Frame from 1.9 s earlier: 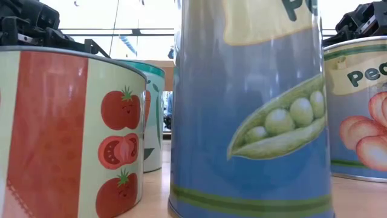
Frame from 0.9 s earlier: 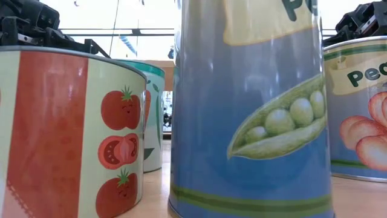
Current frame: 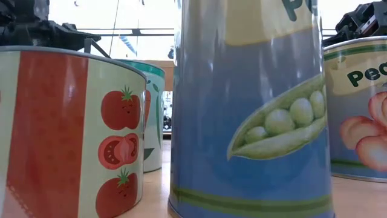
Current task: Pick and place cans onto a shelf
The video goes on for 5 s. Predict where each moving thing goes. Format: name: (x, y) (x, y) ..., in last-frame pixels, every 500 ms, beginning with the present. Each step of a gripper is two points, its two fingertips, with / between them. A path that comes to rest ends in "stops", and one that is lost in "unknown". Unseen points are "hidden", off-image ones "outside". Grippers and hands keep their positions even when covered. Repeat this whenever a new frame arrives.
robot's left gripper: (100, 34)/(98, 34) outside outside outside outside (91, 5)/outside (91, 3)/outside (91, 3)/outside (91, 6)/outside (91, 8)/outside (92, 10)/outside
robot's right gripper: (298, 47)/(296, 49) outside/(307, 2) (309, 6)/(308, 9) (303, 7)/(302, 10) outside outside outside outside outside outside outside

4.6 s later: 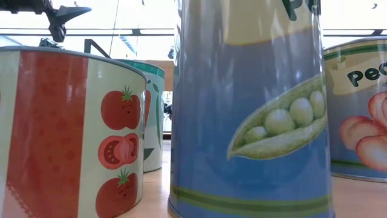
blue peaches can: (370, 109) (370, 109) (370, 109) (370, 109) (370, 109) (370, 109) (357, 110) (343, 111) stops
robot's right gripper: outside outside outside outside outside outside outside outside/(328, 8) outside outside/(263, 4) (263, 31)/(253, 41)

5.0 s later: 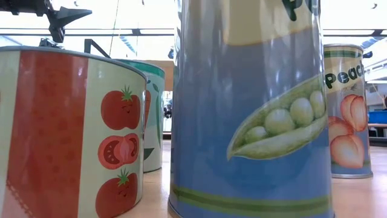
robot's right gripper: (263, 31)/(253, 41) (262, 51)/(252, 58) (264, 53)/(253, 60) (263, 54)/(253, 61) (262, 51)/(252, 58) (255, 35)/(246, 43) (242, 1)/(233, 15) outside outside outside outside

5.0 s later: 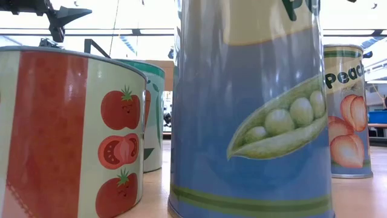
blue peaches can: (340, 111) (340, 111) (340, 111) (339, 111) (332, 111) (328, 105) (328, 88) hidden hidden hidden hidden
robot's right gripper: outside outside/(380, 53) outside/(339, 98) (386, 88)/(315, 109) (332, 90)/(274, 106) (320, 90)/(275, 104) (320, 65)/(279, 87) outside/(273, 28) (280, 10)/(271, 27) (284, 27)/(275, 39) (289, 31)/(276, 47)

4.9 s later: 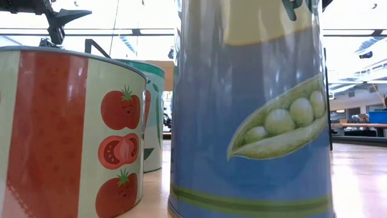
robot's left gripper: (92, 11)/outside (92, 8)/outside (100, 6)/outside outside outside outside outside outside outside outside outside
robot's right gripper: (287, 29)/(275, 44) (288, 31)/(276, 49) (283, 11)/(275, 30) outside outside outside outside/(214, 20) (258, 39)/(199, 59) (254, 57)/(202, 70) (250, 65)/(206, 78) (260, 88)/(213, 94)

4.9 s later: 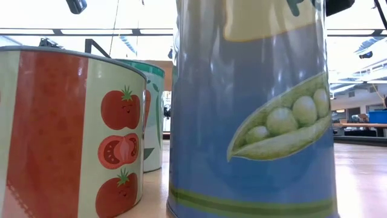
robot's right gripper: (260, 84)/(213, 92) (251, 81)/(211, 88) outside/(206, 15) outside (220, 7)/(214, 23) (223, 35)/(220, 46) (229, 48)/(226, 57) (231, 48)/(227, 59) (233, 38)/(229, 48) (224, 12)/(221, 25) outside

